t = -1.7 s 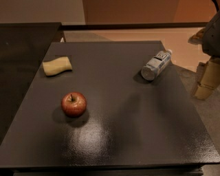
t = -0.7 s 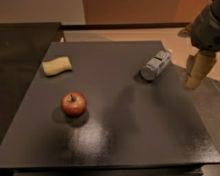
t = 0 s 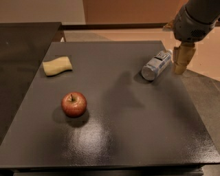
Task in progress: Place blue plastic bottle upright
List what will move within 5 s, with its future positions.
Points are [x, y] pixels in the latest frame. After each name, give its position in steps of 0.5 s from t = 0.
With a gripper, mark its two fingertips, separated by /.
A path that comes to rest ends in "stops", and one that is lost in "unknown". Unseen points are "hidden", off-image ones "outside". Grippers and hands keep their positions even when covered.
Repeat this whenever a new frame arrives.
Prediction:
clear plastic bottle with blue label: [156, 65] [156, 65] [156, 65] [156, 65] [156, 65] [156, 65] [154, 63] [151, 60] [150, 55] [148, 50] [147, 46]
robot gripper: [163, 29]/[176, 74] [156, 27]/[174, 67] [150, 30]/[175, 65] [146, 34]/[176, 65] [143, 38]/[176, 65] [145, 44]/[175, 67] [148, 49]/[168, 65] [149, 50]/[164, 60] [148, 45]/[163, 56] [147, 40]/[162, 51] [143, 36]/[159, 47]

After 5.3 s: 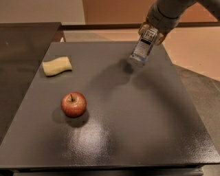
clear plastic bottle with blue label: [145, 45] [142, 43] [141, 40] [139, 35] [136, 32] [133, 30] [130, 30] [128, 31] [126, 34] [128, 36] [129, 39]
robot gripper: [140, 33]/[157, 45] [137, 31]/[155, 43] [135, 29]/[153, 39] [132, 26]/[150, 33] [128, 25]/[145, 28] [125, 24]/[141, 25] [122, 26]/[137, 24] [120, 29]/[135, 25] [118, 32]/[134, 27] [120, 35]/[136, 29] [121, 37]/[137, 32]

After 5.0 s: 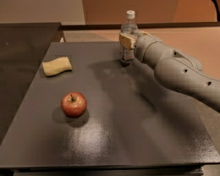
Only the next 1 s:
clear plastic bottle with blue label: [129, 39] [129, 41] [132, 43]
robot gripper: [121, 37]/[137, 32] [118, 40]/[141, 34] [110, 43]/[154, 35]

